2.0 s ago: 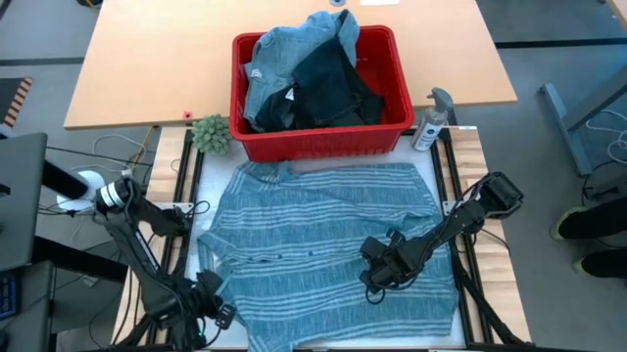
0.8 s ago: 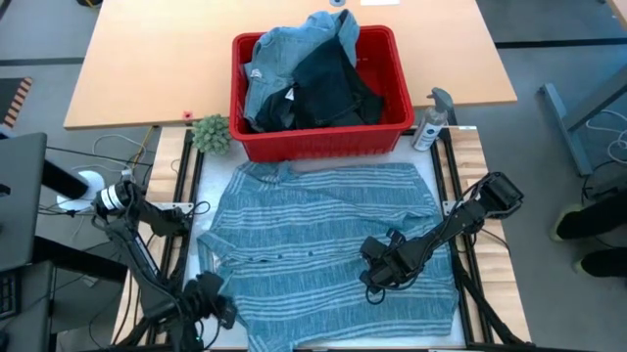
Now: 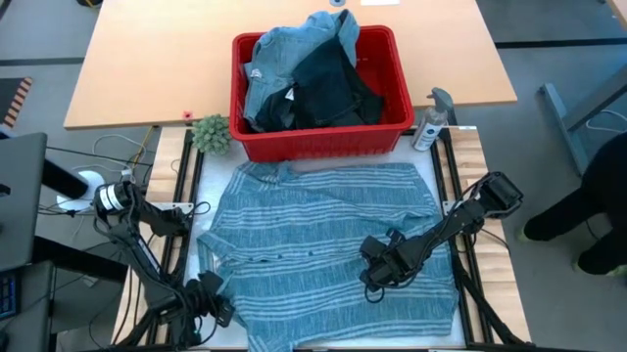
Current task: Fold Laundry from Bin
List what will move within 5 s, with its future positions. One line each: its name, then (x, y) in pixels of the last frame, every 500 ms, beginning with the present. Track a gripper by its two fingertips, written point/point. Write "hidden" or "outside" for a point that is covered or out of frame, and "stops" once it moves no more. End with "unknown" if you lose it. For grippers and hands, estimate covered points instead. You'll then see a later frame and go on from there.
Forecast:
blue striped shirt: (331, 252) (326, 254) (325, 254) (325, 254) (325, 254) (325, 254) (325, 254) (325, 254) (321, 253) stops
robot's left gripper: (229, 303)/(229, 303) (210, 307)/(210, 307) (222, 289)/(222, 289) (253, 256)/(253, 256) (291, 255)/(291, 255) (292, 242)/(292, 242) (259, 199)/(259, 199) (253, 192)/(253, 192) (237, 194)/(237, 194) (237, 190)/(237, 190) (267, 249)/(267, 249)
robot's right gripper: (371, 255)/(371, 254) (370, 254)/(371, 254) (367, 255)/(367, 255) (380, 269)/(380, 269) (382, 291)/(382, 291) (380, 288)/(380, 288) (377, 283)/(377, 282) (372, 279)/(372, 278) (373, 276)/(374, 275) (369, 249)/(369, 249) (374, 278)/(375, 277)

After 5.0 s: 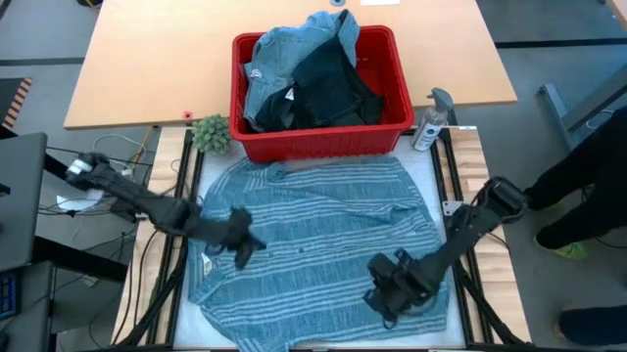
robot's left gripper: (267, 249)/(267, 249) (263, 303)/(263, 303) (251, 333)/(251, 333) (228, 340)/(228, 340) (232, 334)/(232, 334) (232, 334)/(232, 334) (230, 334)/(230, 334) (230, 334)/(230, 334) (266, 300)/(266, 300) (299, 208)/(301, 212) (299, 188)/(302, 193)
robot's right gripper: (374, 278)/(375, 277) (388, 284)/(389, 284) (396, 288)/(396, 288) (384, 297)/(384, 297) (376, 207)/(376, 207) (380, 189)/(380, 188) (387, 181)/(387, 181) (396, 168)/(397, 167) (411, 217)/(412, 216) (418, 239)/(429, 234) (413, 226)/(425, 226)

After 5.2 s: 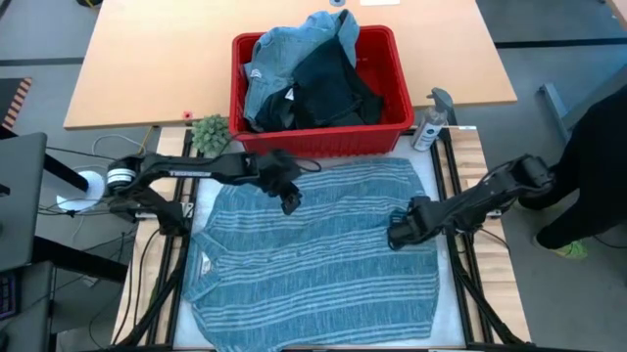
robot's left gripper: (300, 191)/(302, 195) (292, 197)/(295, 201) (289, 193)/(292, 198) (287, 194)/(289, 199) (288, 195)/(290, 199) (280, 192)/(283, 196) stops
robot's right gripper: (412, 225)/(424, 225) (411, 229)/(419, 229) (412, 232)/(413, 232) (422, 231)/(425, 230) (429, 244)/(431, 244) (427, 244)/(438, 243) (417, 221)/(421, 221) (414, 202)/(422, 202) (401, 178)/(413, 179) (395, 172)/(407, 172) (396, 173)/(407, 173)

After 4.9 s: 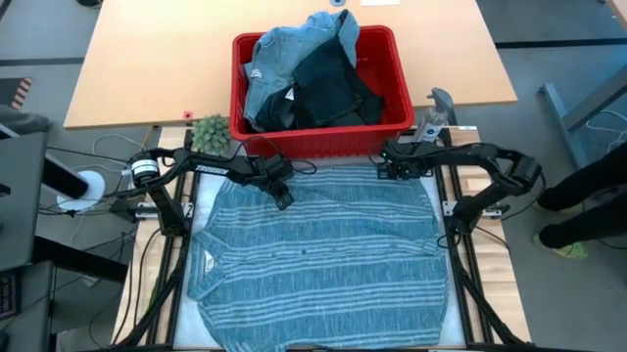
robot's right gripper: (395, 174)/(406, 174) (399, 173)/(410, 173) (396, 176)/(407, 175) (404, 175)/(405, 175) (408, 163)/(409, 163) (416, 164)/(418, 163) (390, 178)/(390, 178) (404, 171)/(404, 171) (400, 164)/(400, 164) (401, 165)/(412, 164) (400, 166)/(411, 166)

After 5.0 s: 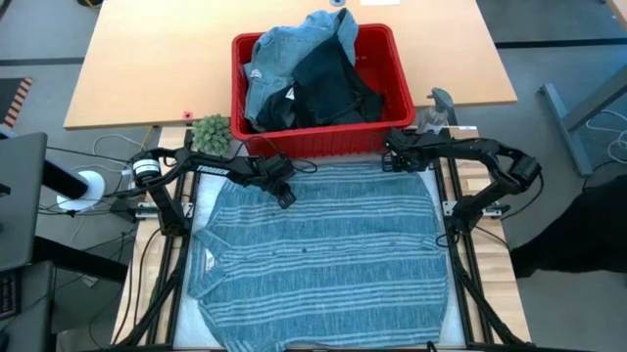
robot's right gripper: (400, 166)/(411, 166) (397, 167)/(406, 167) (398, 170)/(408, 170) (402, 165)/(414, 165) (399, 164)/(410, 164) (402, 162)/(412, 163) (400, 166)/(411, 166) (410, 165)/(411, 165) (414, 159)/(417, 158) (402, 160)/(408, 160) (405, 165)/(416, 165)

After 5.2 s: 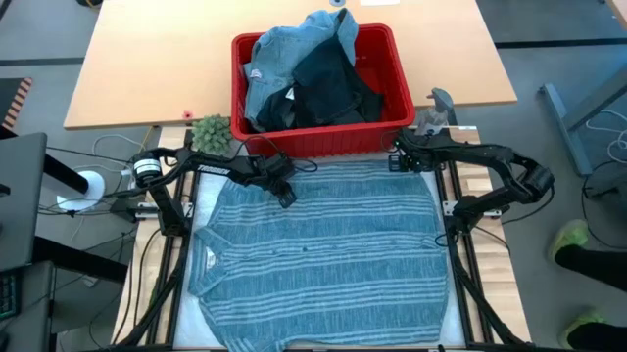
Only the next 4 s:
robot's left gripper: (284, 188)/(286, 192) (284, 188)/(286, 192) (284, 188)/(286, 192) (284, 188)/(287, 192) (284, 188)/(286, 192) (284, 187)/(287, 191) (283, 188)/(286, 191) (302, 195)/(304, 198) (270, 171)/(272, 176)
robot's right gripper: (406, 167)/(417, 167) (402, 168)/(413, 169) (404, 168)/(408, 169) (409, 161)/(410, 161) (413, 157)/(419, 158) (401, 169)/(402, 169) (421, 164)/(423, 164) (404, 153)/(404, 153) (405, 183)/(405, 183)

